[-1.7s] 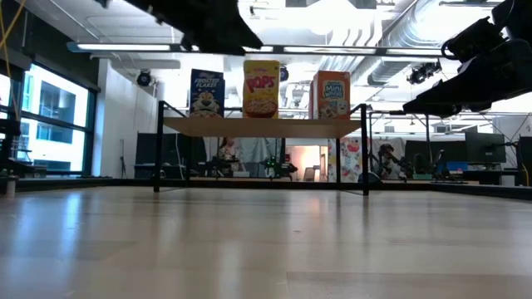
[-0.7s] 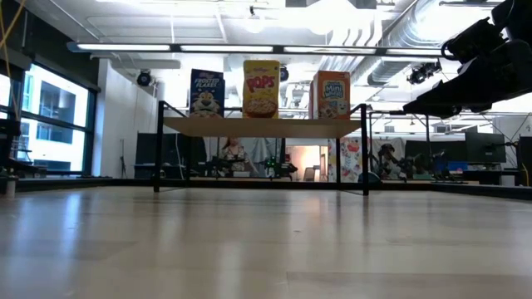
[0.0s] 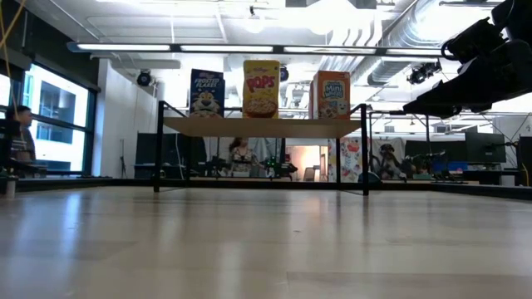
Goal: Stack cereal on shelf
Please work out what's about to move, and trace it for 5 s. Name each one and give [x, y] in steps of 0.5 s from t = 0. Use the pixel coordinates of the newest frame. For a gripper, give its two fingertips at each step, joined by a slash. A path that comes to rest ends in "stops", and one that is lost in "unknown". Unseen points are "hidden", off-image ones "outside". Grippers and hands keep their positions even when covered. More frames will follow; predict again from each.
robot's left gripper: outside outside outside outside [29, 21]/outside outside [10, 63]/outside [8, 60]/outside [7, 59]/outside outside [6, 101]/outside

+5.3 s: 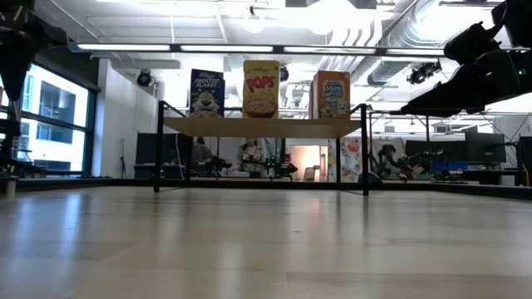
orange Mini-Wheats cereal box: hidden [1, 112] [0, 112] [1, 112] hidden [18, 142] [61, 122] [103, 102] [156, 78] [194, 59] [215, 46]
robot's left gripper: [12, 101]/outside [14, 100]/outside [12, 100]/outside outside outside outside [18, 108]/outside [94, 90]/[73, 79] [168, 59]/[157, 45] [196, 43]/[189, 29] [215, 29]/[210, 16]
robot's right gripper: [405, 106]/[399, 110] [405, 106]/[399, 110] [405, 106]/[399, 110] [406, 105]/[399, 110] [406, 105]/[399, 110] [407, 105]/[399, 110] [406, 99]/[401, 114] [404, 94]/[399, 110] [408, 82]/[398, 97] [422, 31]/[401, 54] outside

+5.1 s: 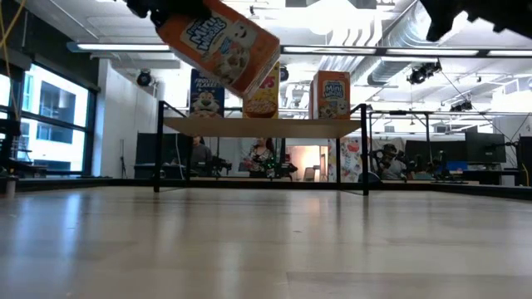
orange Mini-Wheats cereal box: [219, 43] [236, 35] [265, 54] [298, 60] [302, 65] [308, 61] [311, 60] [311, 59] [311, 59] [313, 58] [327, 47]
robot's left gripper: [217, 29]/[212, 16] [233, 8]/outside [263, 39]/[262, 30] [291, 46]/[294, 37] [295, 51]/[298, 43] [301, 44]/[306, 34] [302, 43]/[307, 33] [302, 43]/[307, 32] [304, 41]/[311, 25] [304, 38]/[311, 20] [279, 14]/outside
robot's right gripper: outside outside [348, 0]/[341, 19] [328, 26]/[321, 44] [316, 33]/[310, 50] [316, 37]/[310, 54] [316, 44]/[312, 54] [316, 44]/[312, 54] [316, 43]/[312, 54] [316, 44]/[312, 55] [330, 35]/[326, 45]

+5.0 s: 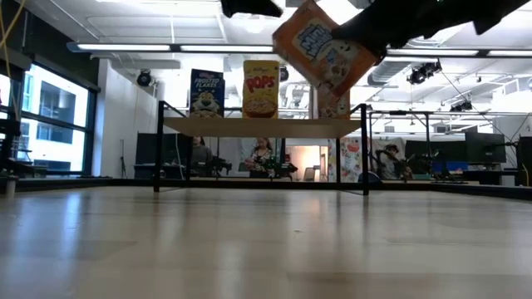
orange Mini-Wheats cereal box: [325, 48] [354, 29] [372, 34] [371, 31] [358, 24] [344, 38] [333, 58] [327, 70] [327, 75] [327, 79] [327, 83]
robot's left gripper: [283, 13]/outside [255, 35]/[258, 18] [243, 52]/[248, 37] [235, 60]/[240, 46] [236, 59]/[240, 46] [232, 69]/[238, 60] [232, 72]/[239, 65] stops
robot's right gripper: [328, 37]/[325, 47] [357, 12]/[355, 20] [377, 22]/[375, 29] [383, 31]/[380, 39] [368, 17]/[366, 23] [353, 30]/[351, 35] [342, 53]/[339, 57] [334, 68]/[334, 71] [334, 70]/[334, 72] [334, 72]/[333, 75] [333, 79]/[334, 82]

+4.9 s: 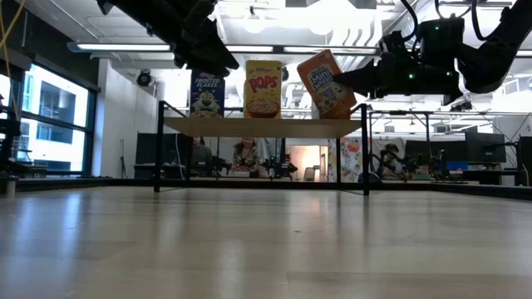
orange Mini-Wheats cereal box: [327, 83] [327, 85] [328, 90] [332, 90] stops
robot's right gripper: [333, 79]/[334, 82] [333, 81]/[334, 84] [332, 88]/[334, 92] [337, 88]/[339, 92] [337, 90]/[342, 95] [343, 89]/[348, 95] [344, 86]/[351, 91] [356, 70]/[363, 77] [373, 57]/[374, 67] [396, 61]/[392, 73] [410, 63]/[400, 79]

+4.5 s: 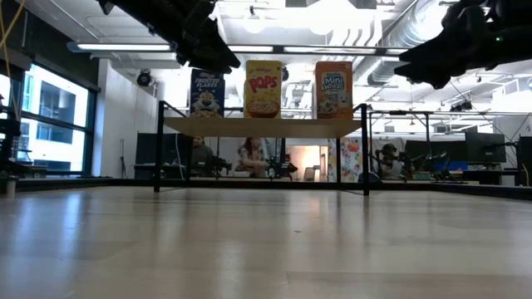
robot's left gripper: [233, 72]/[240, 66] [232, 72]/[241, 65] [232, 72]/[240, 64] [235, 41]/[242, 27] [194, 43]/[203, 26] outside [147, 4]/outside [125, 3]/outside [125, 3]/outside outside outside
robot's right gripper: [396, 61]/[392, 73] [410, 63]/[400, 79] [403, 78]/[399, 91] [407, 82]/[402, 95] [409, 91]/[405, 102] [417, 88]/[407, 100] [423, 96]/[408, 105] [414, 94]/[404, 102] [418, 75]/[408, 85] stops

